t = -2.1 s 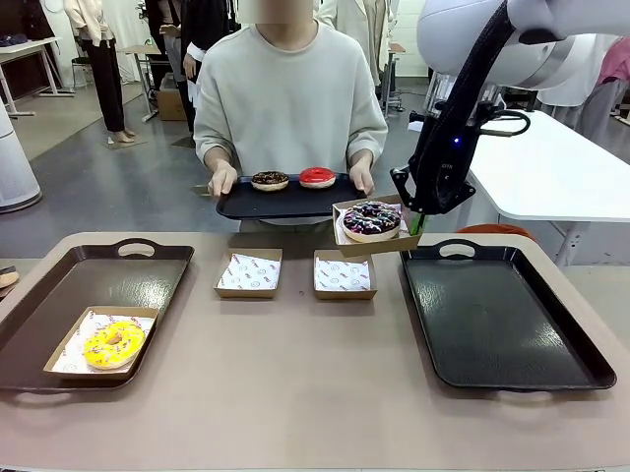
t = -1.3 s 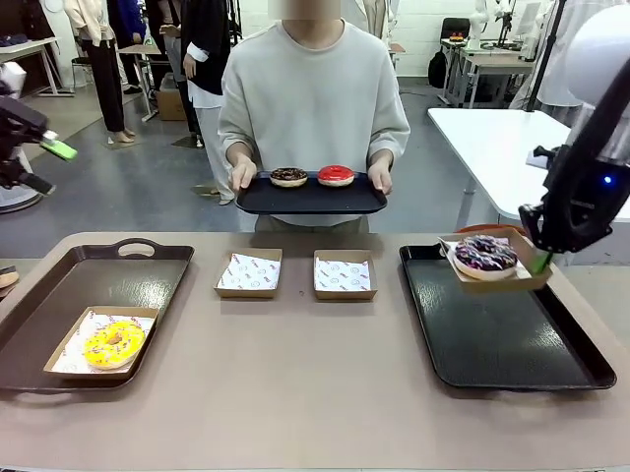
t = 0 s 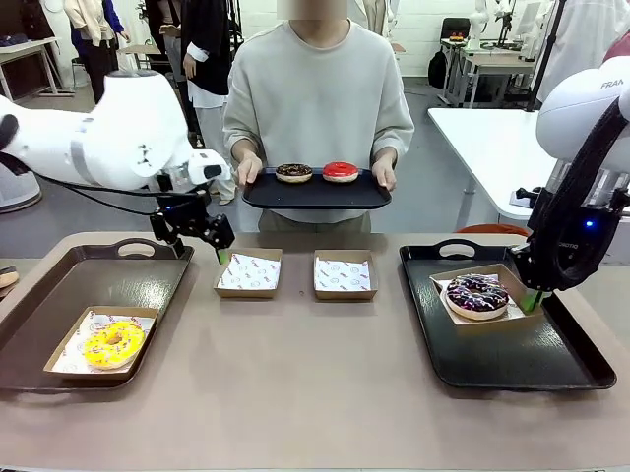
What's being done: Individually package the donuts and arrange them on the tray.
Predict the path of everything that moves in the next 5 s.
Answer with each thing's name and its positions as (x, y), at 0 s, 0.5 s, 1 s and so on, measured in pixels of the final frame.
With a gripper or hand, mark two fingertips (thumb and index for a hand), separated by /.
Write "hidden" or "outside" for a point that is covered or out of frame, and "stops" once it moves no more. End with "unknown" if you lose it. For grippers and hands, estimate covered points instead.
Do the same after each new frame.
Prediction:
dark donut with white drizzle and sprinkles: (477, 297) (477, 297) (477, 297) (477, 298) (473, 307) (468, 322) (465, 325) (470, 328) (470, 331) stops
paper-lined cardboard box: (485, 300) (485, 300) (485, 300) (485, 301) (482, 309) (477, 324) (474, 327) (478, 329) (477, 332) stops
robot's left gripper: (221, 260)/(182, 255) (242, 270)/(205, 265) (243, 269)/(206, 265) (243, 269)/(206, 265) (243, 269)/(205, 265) (244, 271)/(207, 268) (246, 272)/(209, 268) (247, 273)/(209, 270) (247, 275)/(210, 271) (241, 271)/(203, 269) (227, 275)/(222, 274)
robot's right gripper: (529, 309)/(528, 309) (529, 309)/(528, 309) (529, 309)/(528, 309) (529, 309)/(528, 309) (525, 322)/(525, 322) (518, 335)/(517, 335) (513, 340)/(512, 340) (520, 339)/(519, 339) (519, 344)/(519, 344) (518, 345)/(517, 345) (541, 343)/(496, 339)

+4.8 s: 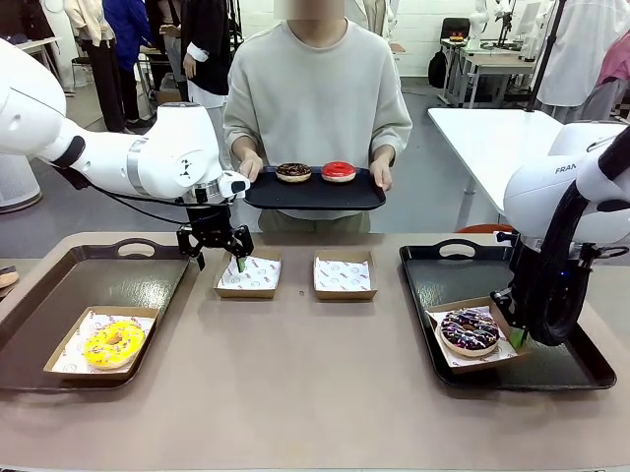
paper-lined cardboard box: (249, 273) (249, 273) (251, 272) (253, 265) (254, 239) (256, 202) (258, 195) stops
chocolate donut with nut topping: (293, 172) (293, 172) (293, 171) (293, 170) (292, 169) (291, 170) (294, 170) (288, 152) (282, 135) (269, 179) (262, 197)
hand on the left: (252, 180)/(245, 185) (252, 180)/(245, 185) (252, 180)/(245, 184) (251, 178)/(244, 183) (263, 168)/(255, 175) (285, 151)/(275, 163) (312, 157)/(309, 170) (291, 147)/(305, 151) (271, 136)/(300, 132) (254, 176)/(294, 174) (243, 188)/(272, 190)
robot's left gripper: (235, 274)/(212, 273) (235, 273)/(214, 272) (225, 276)/(223, 275) (225, 272)/(225, 272) (223, 224)/(222, 224) (225, 194)/(225, 194) stops
robot's right gripper: (529, 345)/(506, 343) (530, 346)/(503, 344) (544, 343)/(494, 339) (552, 338)/(502, 332) outside outside outside outside stops

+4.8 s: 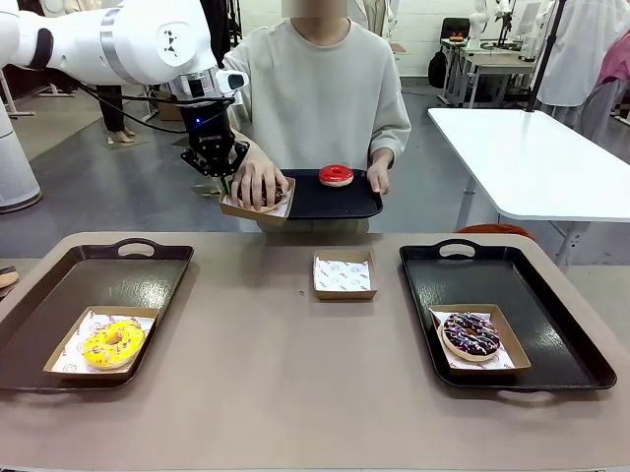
paper-lined cardboard box: (258, 197) (258, 197) (258, 198) (258, 198) (243, 195) (195, 191) (151, 200) (138, 213) (136, 220) (136, 223) (127, 238)
chocolate donut with nut topping: (261, 197) (263, 198) (264, 199) (264, 199) (250, 196) (202, 194) (159, 203) (146, 215) (144, 222) (144, 226) (135, 241)
red glazed donut: (336, 176) (331, 177) (324, 178) (320, 178) (324, 177) (333, 175) (339, 174) stops
small black serving tray: (311, 194) (308, 194) (301, 196) (297, 196) (300, 195) (309, 193) (316, 191) stops
hand on the left: (242, 194)/(285, 193) (245, 179)/(252, 185) (239, 180)/(232, 188) (233, 185)/(226, 192) (238, 182)/(230, 188) (247, 181)/(239, 186) stops
hand on the right: (376, 191)/(384, 194) (373, 190)/(381, 194) (366, 191)/(375, 195) (362, 191)/(371, 195) (365, 190)/(374, 194) (374, 189)/(383, 193) (380, 188)/(389, 192) stops
robot's left gripper: (229, 193)/(229, 193) (229, 193)/(229, 193) (229, 193)/(229, 193) (229, 193)/(229, 193) (225, 192)/(224, 192) (163, 184)/(163, 184) (116, 195)/(116, 195) (105, 214)/(104, 214) (106, 216)/(105, 216) (106, 217)/(105, 217) (99, 234)/(98, 234)
robot's right gripper: outside outside outside outside outside (579, 235)/(561, 194) (478, 214)/(446, 185) (454, 229)/(415, 210) (453, 233)/(414, 215) (454, 233)/(414, 215) (440, 241)/(395, 231)

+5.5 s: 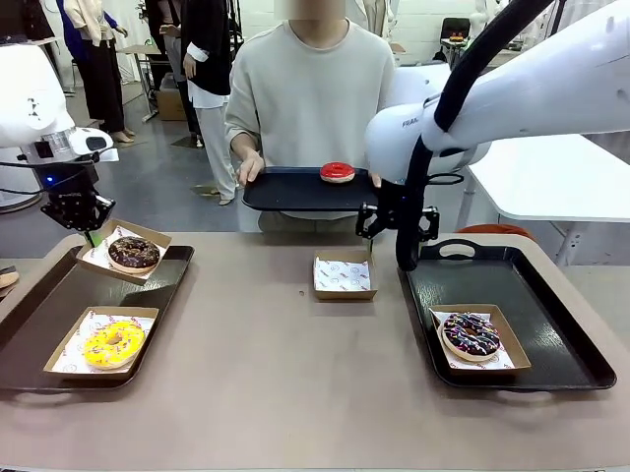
paper-lined cardboard box: (125, 251) (127, 254) (128, 257) (128, 257) (130, 259) (132, 263) (138, 265) (144, 268) (147, 269) (146, 273) (144, 276)
chocolate donut with nut topping: (133, 255) (135, 258) (136, 261) (136, 261) (137, 263) (139, 267) (145, 269) (150, 271) (154, 272) (154, 275) (152, 277)
robot's left gripper: (96, 245)/(96, 245) (99, 251)/(99, 251) (99, 251)/(99, 251) (99, 252)/(99, 252) (101, 253)/(100, 253) (102, 258)/(101, 258) (111, 260)/(110, 260) (115, 263)/(114, 263) (117, 265)/(117, 265) (132, 263)/(101, 264) (136, 265)/(98, 265)
robot's right gripper: (414, 256)/(370, 253) (400, 264)/(359, 260) (400, 263)/(359, 259) (400, 264)/(358, 259) (392, 273)/(351, 270) (393, 276)/(354, 275) (394, 277)/(354, 274) (394, 279)/(354, 277) (394, 281)/(354, 278) (378, 285)/(368, 284) (374, 286)/(371, 286)

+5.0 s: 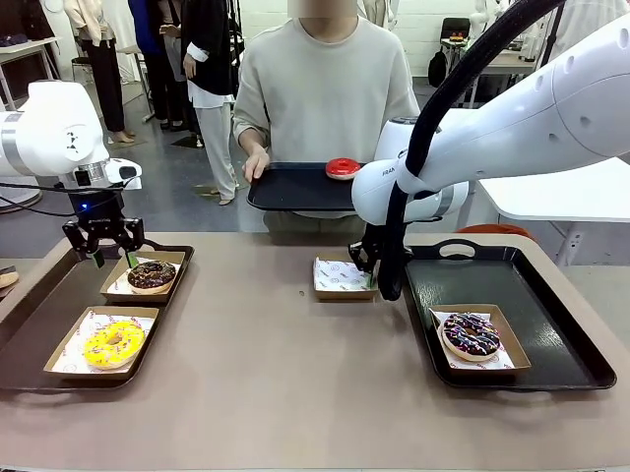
paper-lined cardboard box: (345, 274) (344, 269) (344, 259) (348, 218) (335, 206) (331, 209) stops
red glazed donut: (343, 168) (342, 167) (341, 166) (340, 166) (335, 167) (334, 169) (325, 159) (326, 201) (326, 206) stops
small black serving tray: (319, 186) (318, 185) (318, 184) (315, 184) (310, 185) (309, 185) (307, 186) (310, 189) (309, 191) (300, 195) (292, 200)
hand on the left: (257, 177)/(249, 182) (257, 174)/(248, 180) (258, 171)/(247, 179) (257, 163)/(239, 187) (323, 169)/(337, 166) (324, 174)/(340, 168) (313, 163)/(334, 162) (307, 213)/(339, 194) (283, 181)/(296, 171) (249, 183)/(246, 185) (229, 196)/(220, 201)
hand on the right: outside outside outside outside (376, 181)/(384, 186) (375, 181)/(383, 186) (373, 182)/(381, 187) (375, 184)/(383, 189) (374, 185)/(382, 190) (366, 188)/(374, 193) (357, 192)/(366, 197)
robot's left gripper: (136, 265)/(98, 265) (137, 262)/(95, 263) (133, 240)/(94, 251) (27, 177)/(10, 220) outside outside stops
robot's right gripper: (374, 286)/(371, 286) (373, 286)/(373, 286) (373, 264)/(373, 264) (379, 221)/(378, 221) (367, 206)/(366, 206) (361, 211)/(361, 211) stops

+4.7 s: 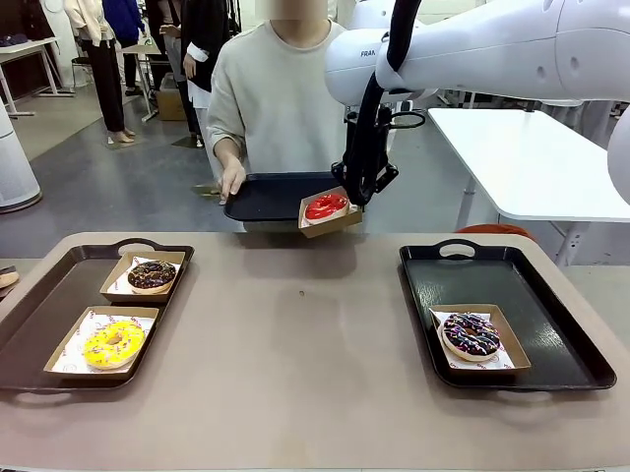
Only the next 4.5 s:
paper-lined cardboard box: (330, 211) (335, 211) (422, 214) (447, 233) (445, 251) (442, 254) (442, 256) (442, 263) (444, 269) (447, 273)
red glazed donut: (326, 208) (329, 208) (411, 213) (437, 233) (435, 251) (432, 254) (432, 257) (433, 264) (435, 269) (437, 271)
small black serving tray: (295, 197) (289, 203) (285, 192) (294, 192) (332, 184) (378, 170) (416, 161) (449, 158) (481, 157) hidden
hand on the left: (233, 193)/(224, 201) (225, 198)/(218, 201) (222, 187)/(215, 192) (229, 187)/(221, 192) (269, 184)/(263, 191) (328, 180)/(323, 188) (390, 176)/(384, 183) (455, 175)/(447, 182) (490, 177)/(483, 184) outside
hand on the right: (361, 190)/(370, 195) (354, 194)/(363, 199) (351, 188)/(360, 192) (360, 186)/(368, 191) (394, 171)/(399, 177) (416, 150)/(425, 153) (429, 138)/(440, 140) (440, 135)/(453, 135) (470, 136)/(483, 137) outside
robot's right gripper: (361, 211)/(360, 211) (369, 210)/(368, 210) (450, 216)/(450, 216) (488, 239)/(487, 239) (474, 260)/(473, 260) (472, 262)/(472, 262) (473, 262)/(472, 262) (473, 271)/(473, 271) (475, 279)/(475, 279) (492, 276)/(461, 273)

